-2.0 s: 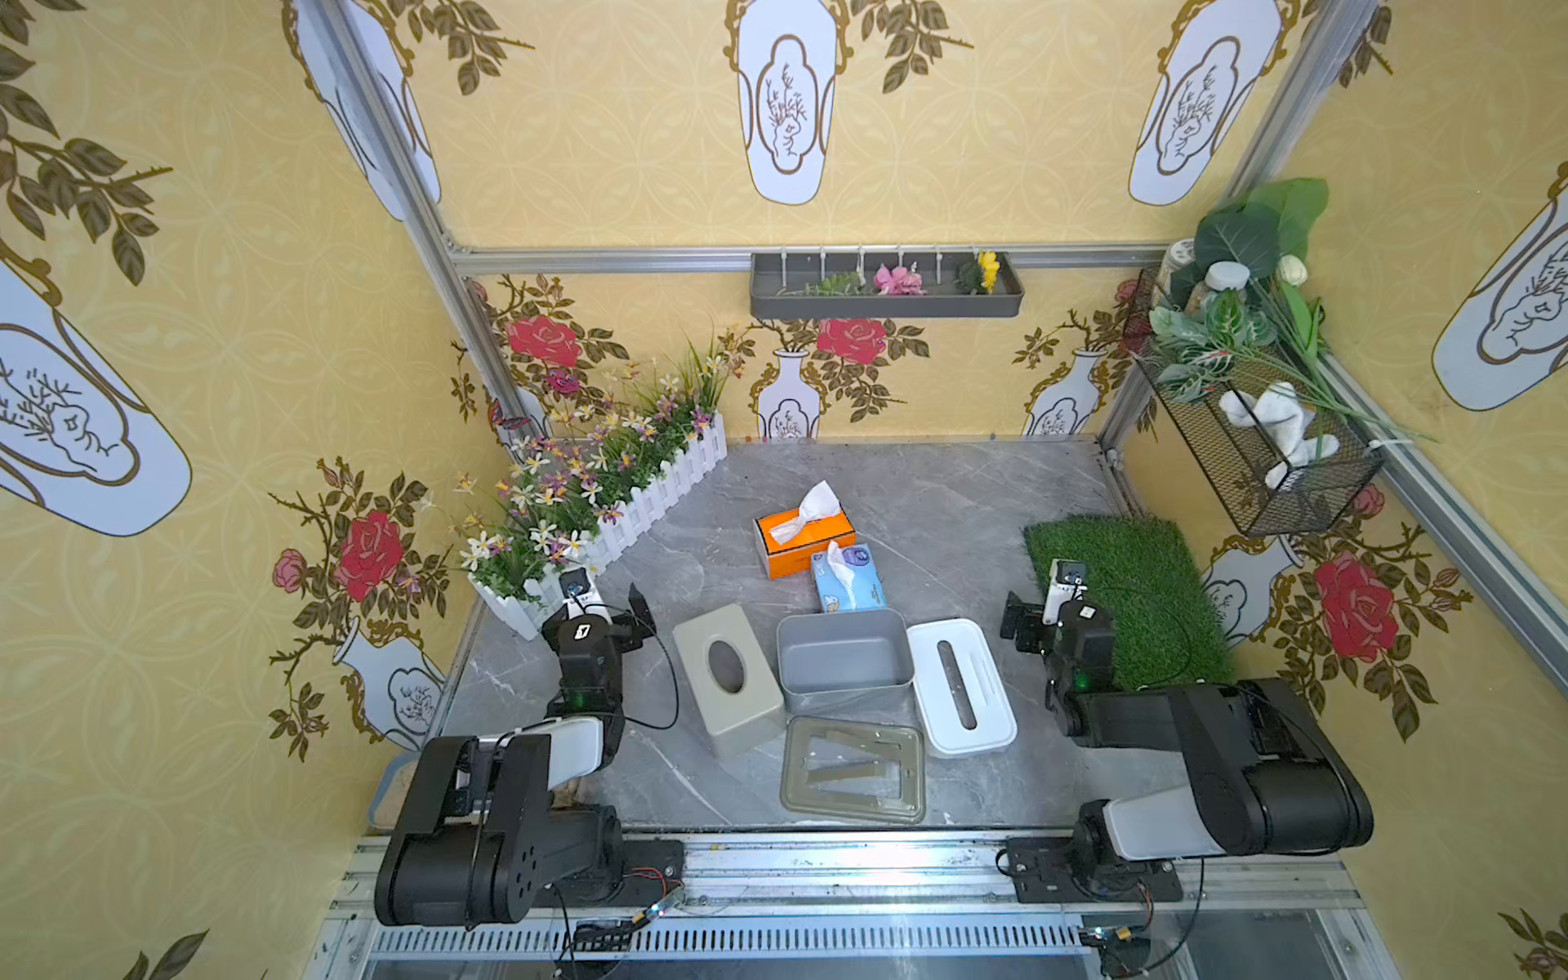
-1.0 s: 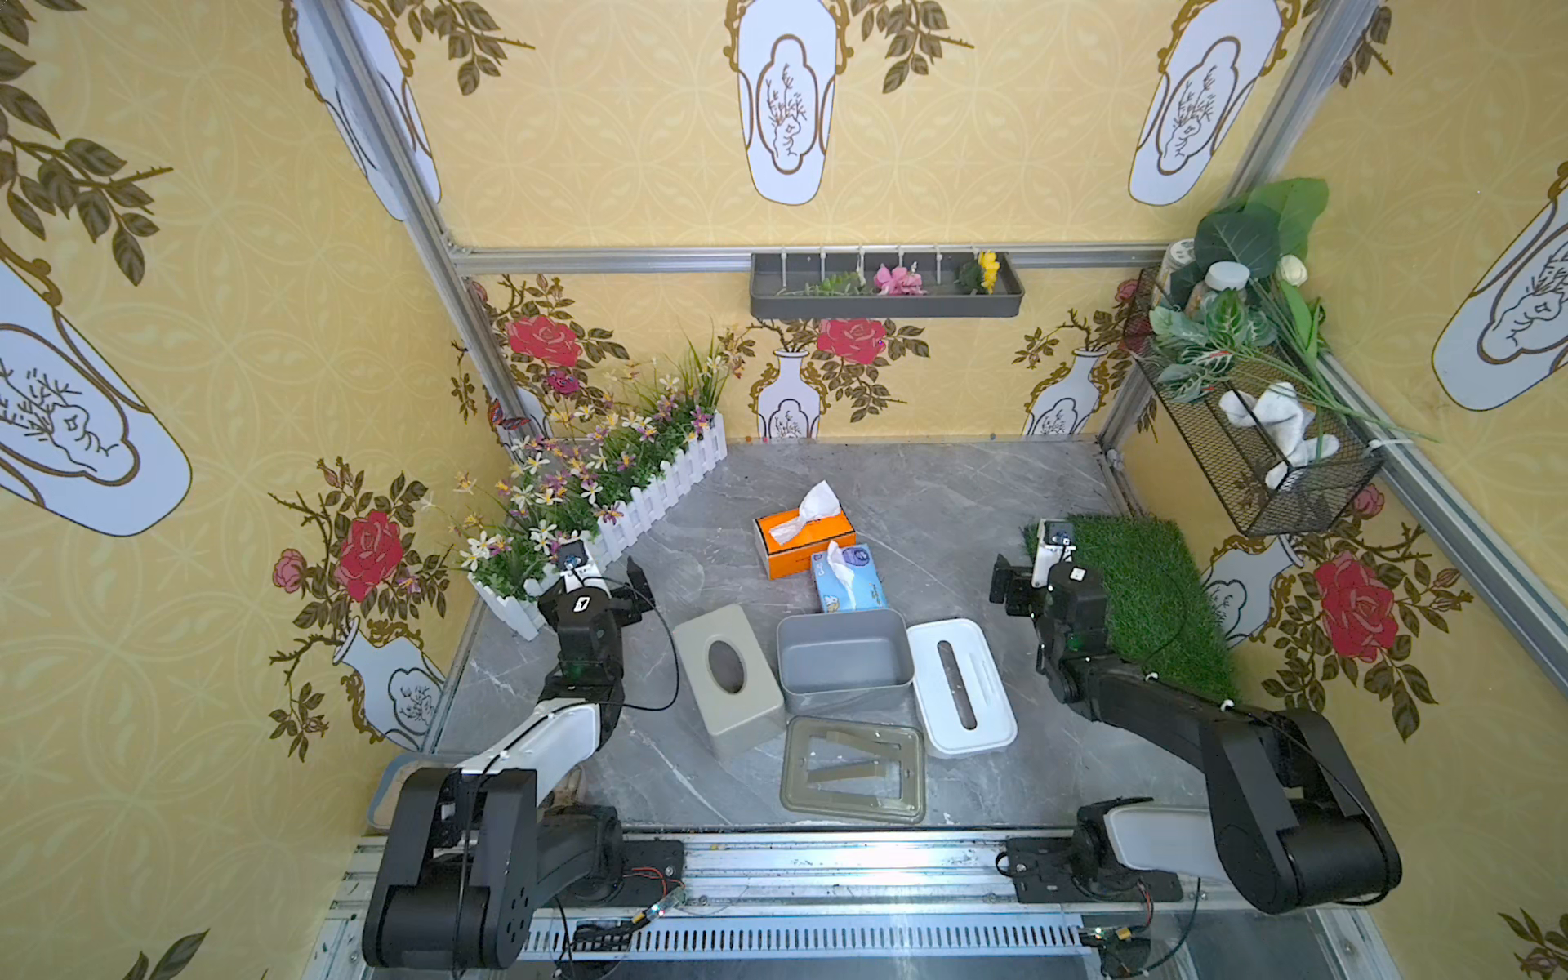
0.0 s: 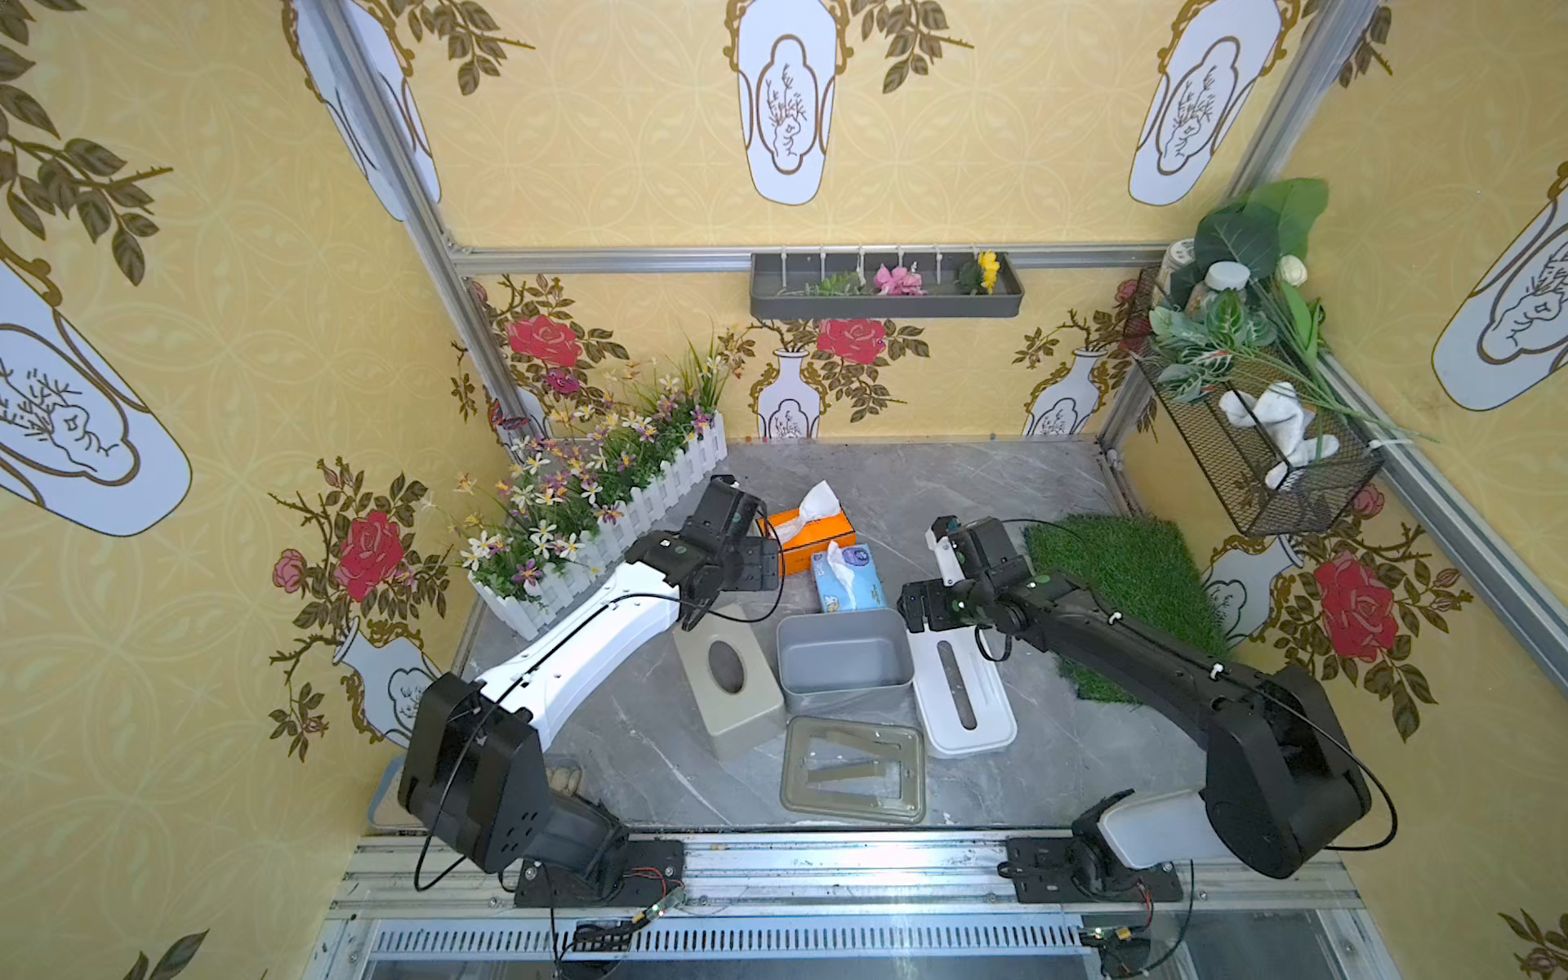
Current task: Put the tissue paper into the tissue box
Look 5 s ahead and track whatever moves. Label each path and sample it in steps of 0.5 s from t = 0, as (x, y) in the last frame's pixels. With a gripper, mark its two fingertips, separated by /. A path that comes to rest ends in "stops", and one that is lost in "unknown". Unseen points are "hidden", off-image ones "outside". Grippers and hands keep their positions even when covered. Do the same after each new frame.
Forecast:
blue tissue pack: (848, 581) (848, 581) (848, 581) (850, 581) (861, 580) (881, 579) (898, 575) (911, 571) (917, 564) stops
left gripper: (725, 554)/(777, 554) (779, 588)/(823, 595) (787, 606)/(828, 617) (787, 611)/(825, 626) (796, 613)/(831, 629) (807, 614)/(838, 633) (817, 613)/(844, 631) (828, 610)/(850, 625) (816, 603)/(834, 612) (813, 599)/(829, 606) (812, 594)/(832, 599)
right gripper: (902, 595)/(946, 583) (899, 598)/(924, 571) (875, 592)/(897, 562) (868, 597)/(887, 566) (883, 599)/(896, 571) (908, 595)/(917, 571) (927, 589)/(933, 570) (941, 583)/(946, 568) (944, 578)/(949, 567) (946, 569)/(951, 561) (945, 563)/(950, 556)

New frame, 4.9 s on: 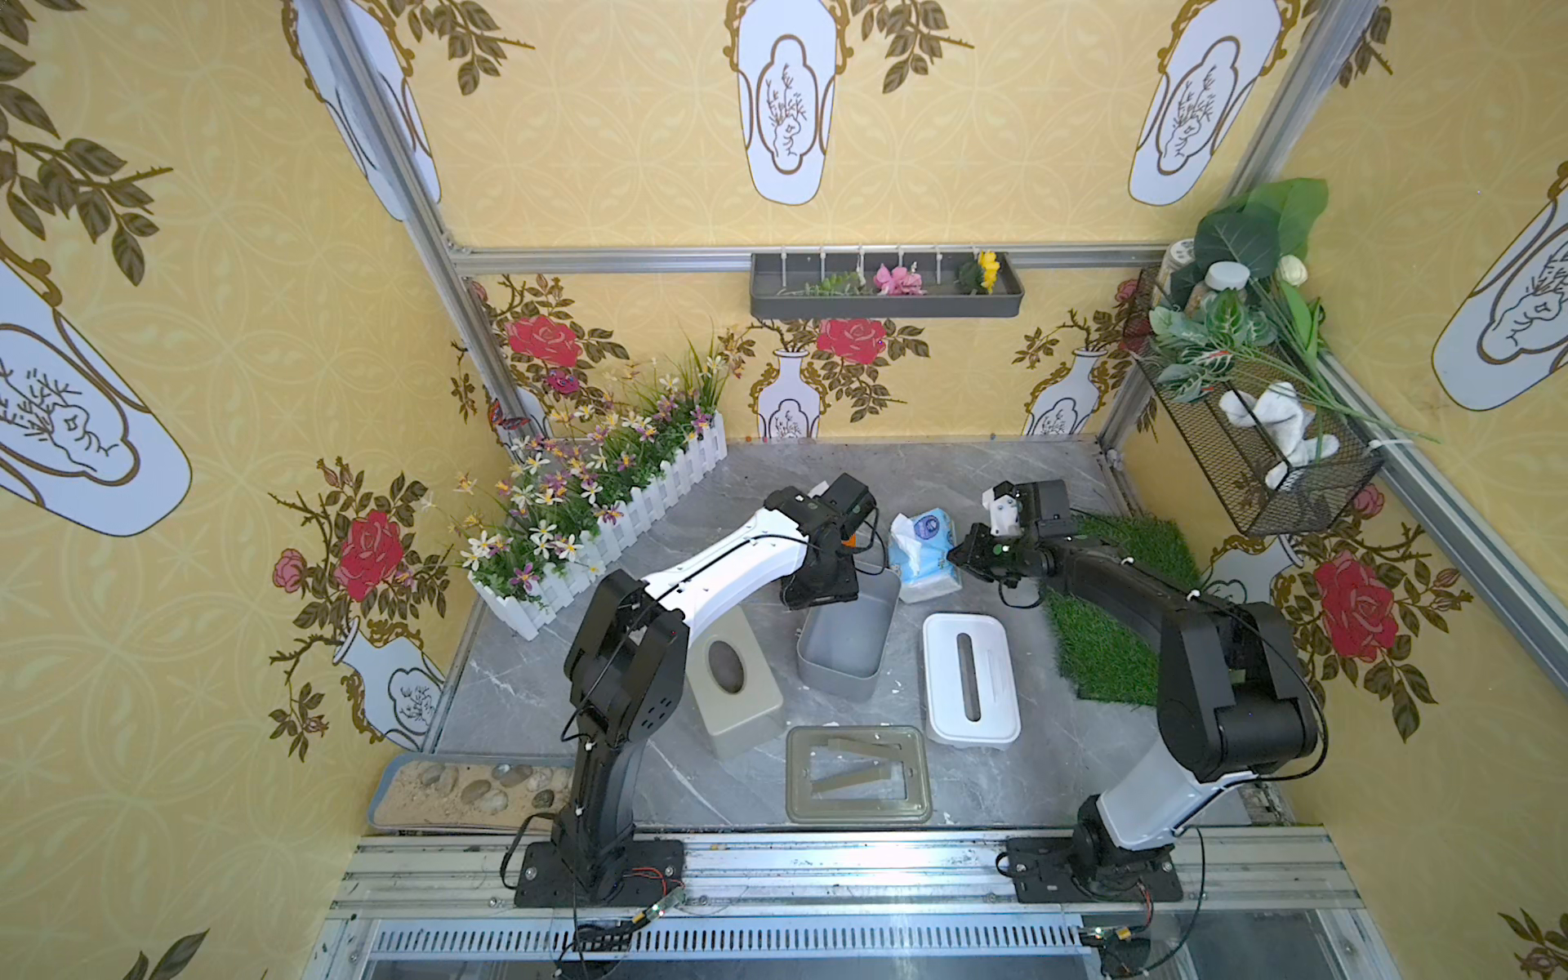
blue tissue pack: (924, 556) (929, 566) (929, 568) (925, 564) (917, 552) (881, 582) (845, 612) (849, 627) stops
left gripper: (816, 598)/(831, 603) (799, 581)/(838, 583) (789, 573)/(835, 576) (771, 569)/(817, 572) (752, 576)/(799, 578) (732, 577)/(780, 580) (713, 578)/(762, 581) (731, 578)/(780, 581) (762, 590)/(809, 594) (777, 601)/(824, 606) (781, 615)/(826, 620)
right gripper: (946, 559)/(951, 551) (943, 581)/(948, 573) (946, 571)/(951, 563) (946, 569)/(951, 561) (941, 557)/(946, 549) (907, 586)/(910, 578) (872, 615)/(875, 608) (866, 608)/(867, 586) (951, 625)/(955, 596) (984, 664)/(991, 635) (990, 688)/(999, 658)

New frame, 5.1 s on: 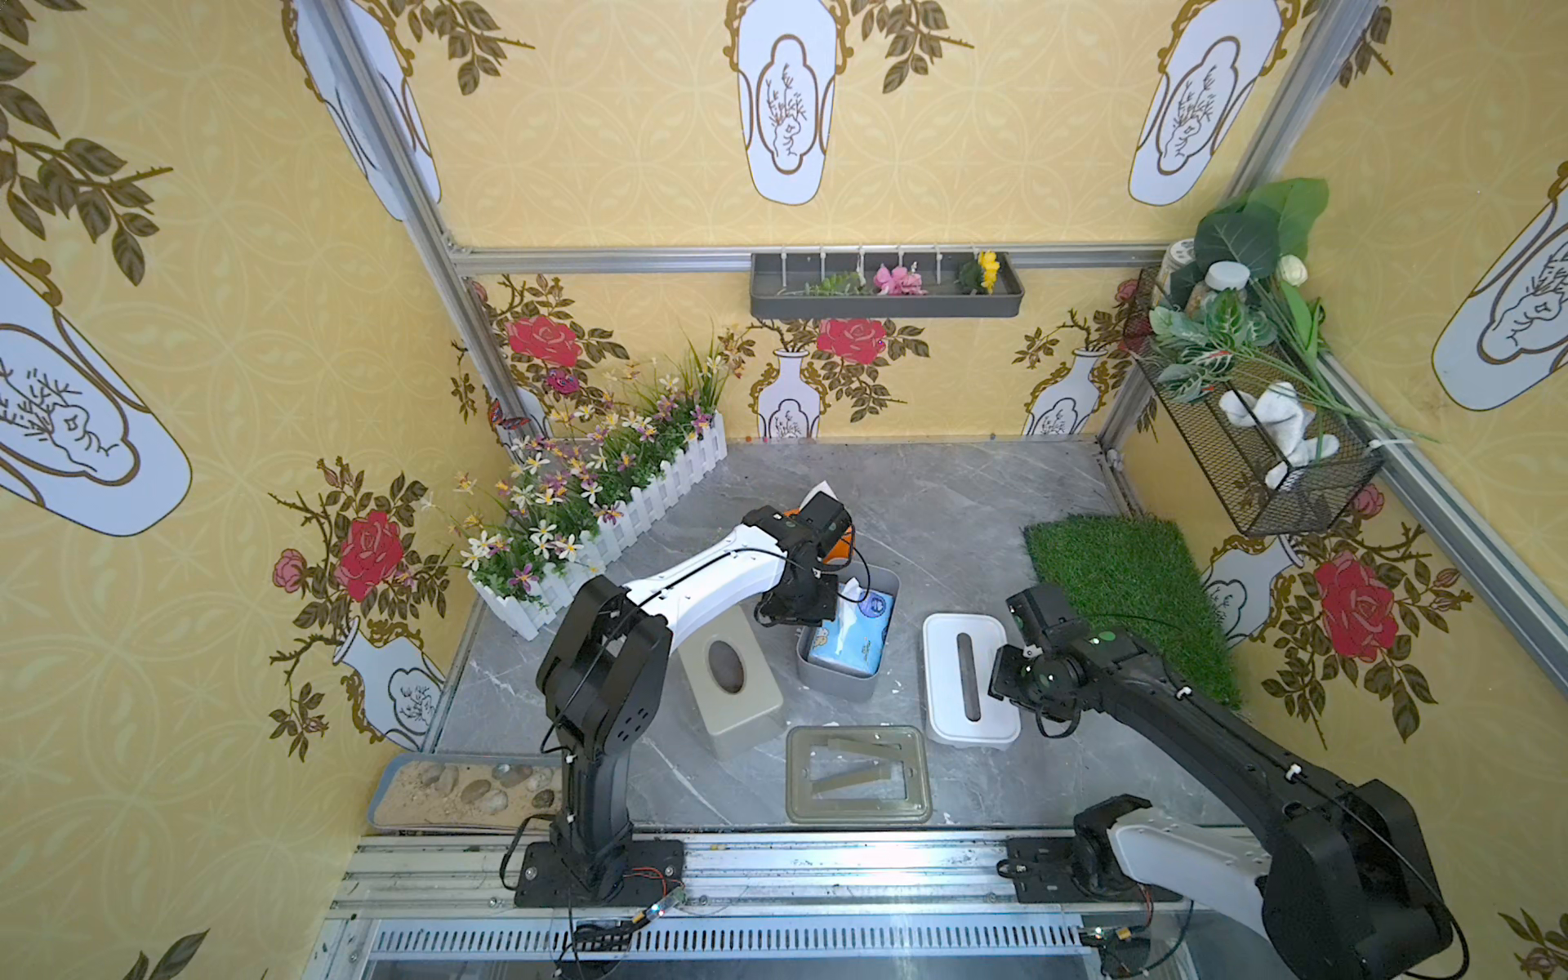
white slotted lid: (970, 679) (975, 665) (973, 659) (975, 655) (977, 650) (980, 654) (980, 652) (980, 652) (982, 642) (986, 622) (959, 606)
left gripper: (781, 620)/(826, 625) (798, 629)/(839, 627) (806, 623)/(847, 618) (817, 609)/(860, 605) (829, 595)/(873, 592) (838, 596)/(882, 596) (845, 607)/(883, 607) (860, 603)/(875, 602) (866, 597)/(873, 597) (867, 590)/(874, 590) (836, 580)/(856, 580)
right gripper: (990, 691)/(1000, 661) (994, 677)/(1002, 652) (990, 665)/(997, 649) (994, 660)/(1000, 647) (999, 655)/(1004, 645) (1002, 657)/(1007, 647) (1002, 657)/(1007, 647) (1002, 657)/(1007, 647) (1005, 648)/(1009, 639) (1010, 631)/(1015, 621) (981, 612)/(985, 602)

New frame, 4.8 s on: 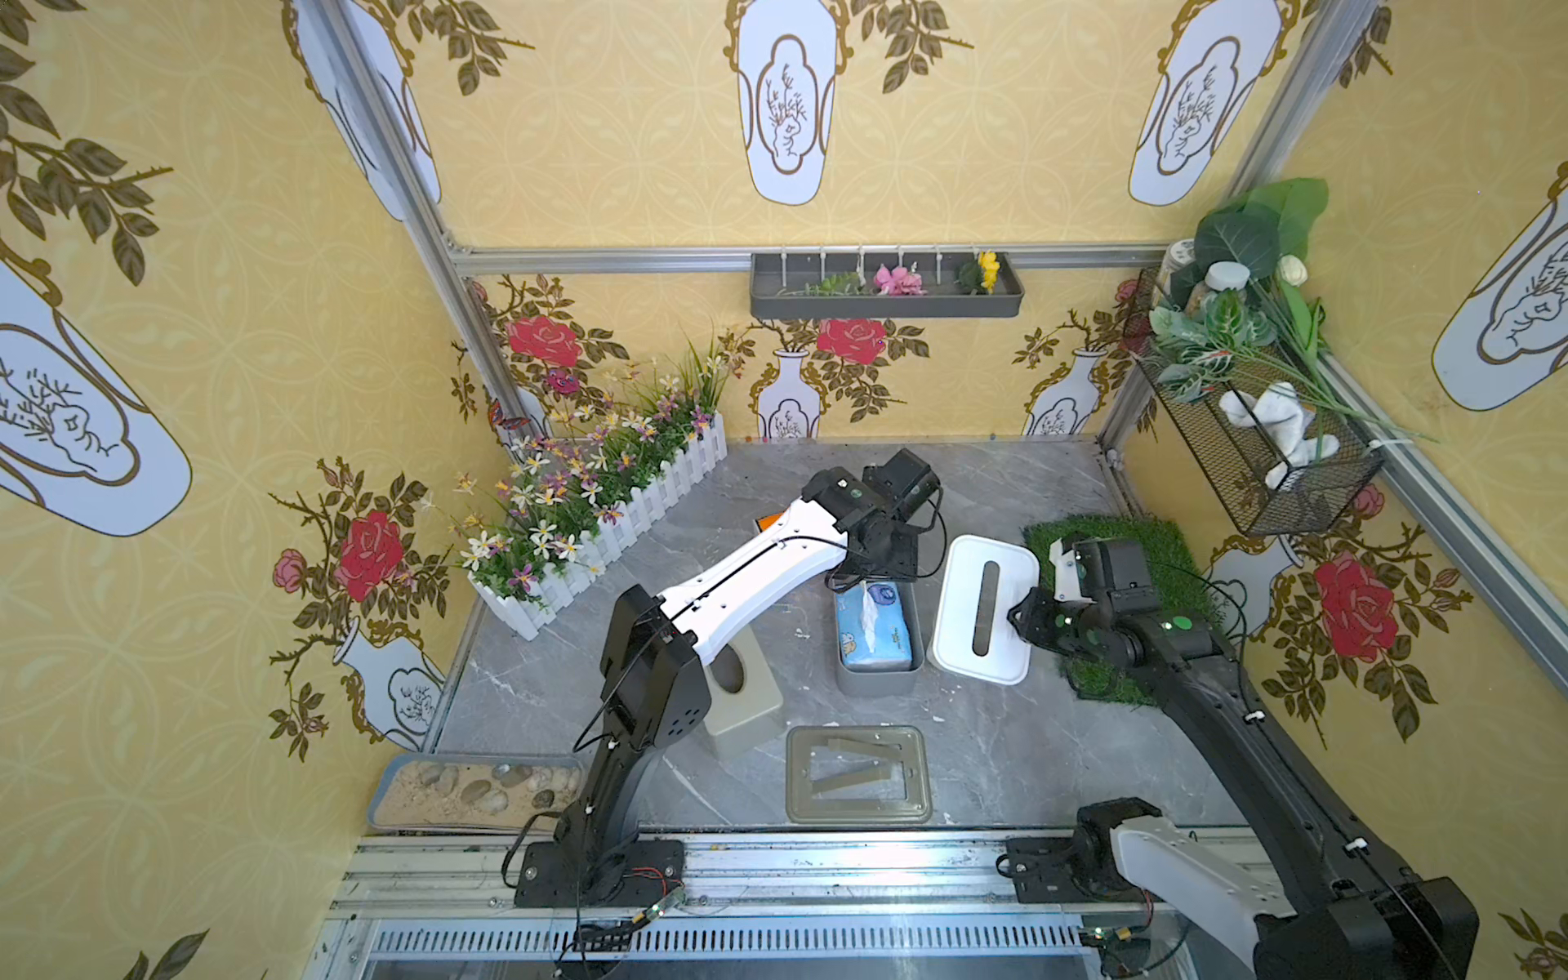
white slotted lid: (985, 610) (930, 601) (890, 597) stops
left gripper: (865, 583)/(877, 583) (802, 575)/(831, 575) (761, 570)/(801, 570) (754, 568)/(793, 568) (749, 570)/(788, 570) (748, 573)/(787, 573) (748, 575)/(787, 575) (749, 571)/(788, 571) (750, 567)/(789, 567) (752, 568)/(791, 568) (749, 588)/(788, 586)
right gripper: (1007, 620)/(1012, 610) (952, 603)/(955, 593) (912, 594)/(914, 584) (902, 597)/(904, 588) stops

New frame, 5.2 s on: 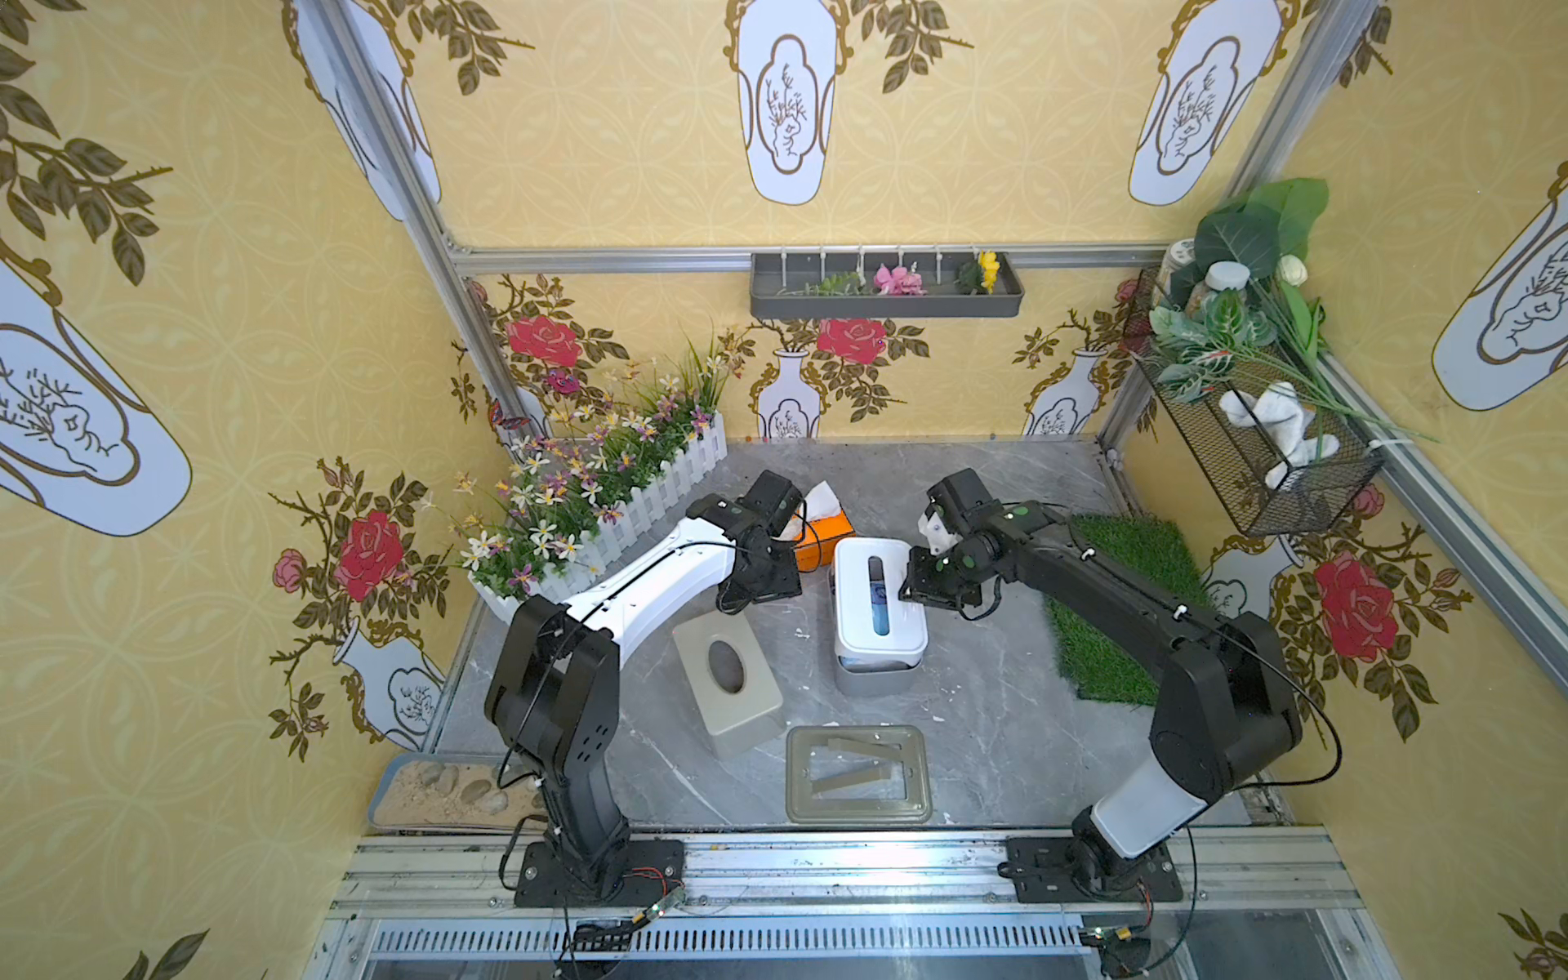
left gripper: (747, 600)/(787, 595) (772, 608)/(811, 603) (779, 608)/(818, 603) (779, 608)/(818, 603) (776, 614)/(815, 609) (773, 622)/(812, 615) (774, 622)/(813, 614) (761, 619)/(800, 611) (756, 612)/(795, 605) (753, 606)/(792, 598) (755, 597)/(794, 590)

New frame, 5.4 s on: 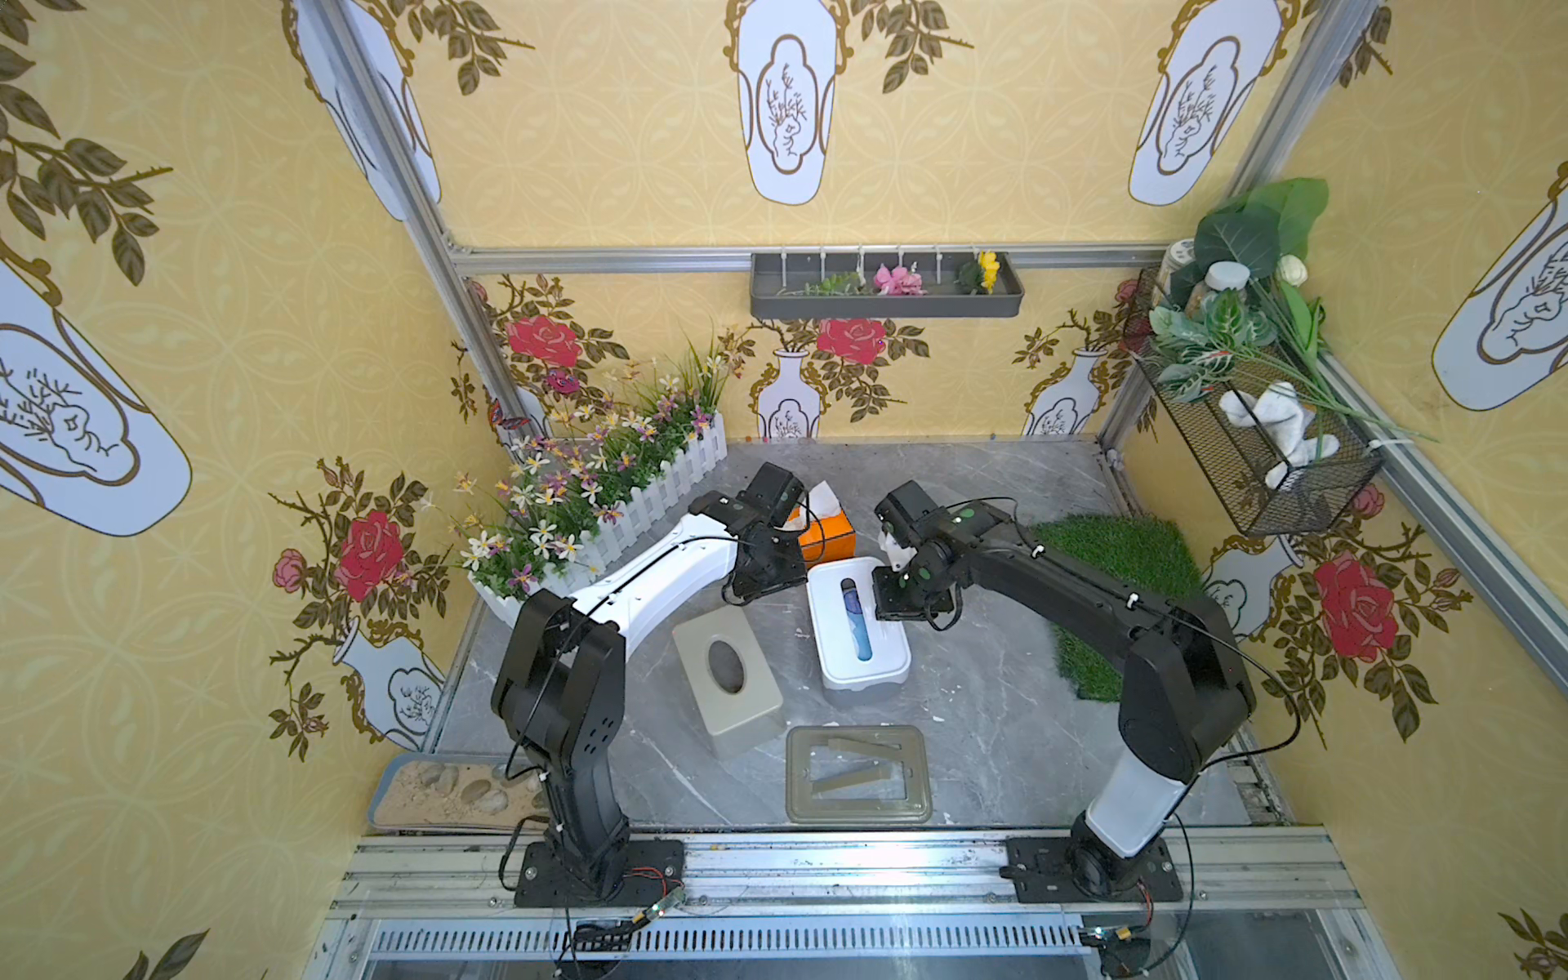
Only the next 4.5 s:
left gripper: (757, 590)/(796, 583) (766, 585)/(805, 581) (774, 581)/(813, 579) (779, 572)/(818, 571) (785, 566)/(824, 567) (785, 562)/(824, 564) (783, 556)/(822, 559) (781, 554)/(821, 556) (765, 562)/(806, 564) (760, 574)/(804, 577)
right gripper: (877, 615)/(879, 605) (873, 616)/(876, 607) (872, 617)/(875, 608) (869, 614)/(872, 605) (864, 611)/(868, 601) (868, 598)/(875, 583) (876, 581)/(887, 560) (886, 554)/(901, 529) (862, 574)/(874, 553) (853, 592)/(860, 572)

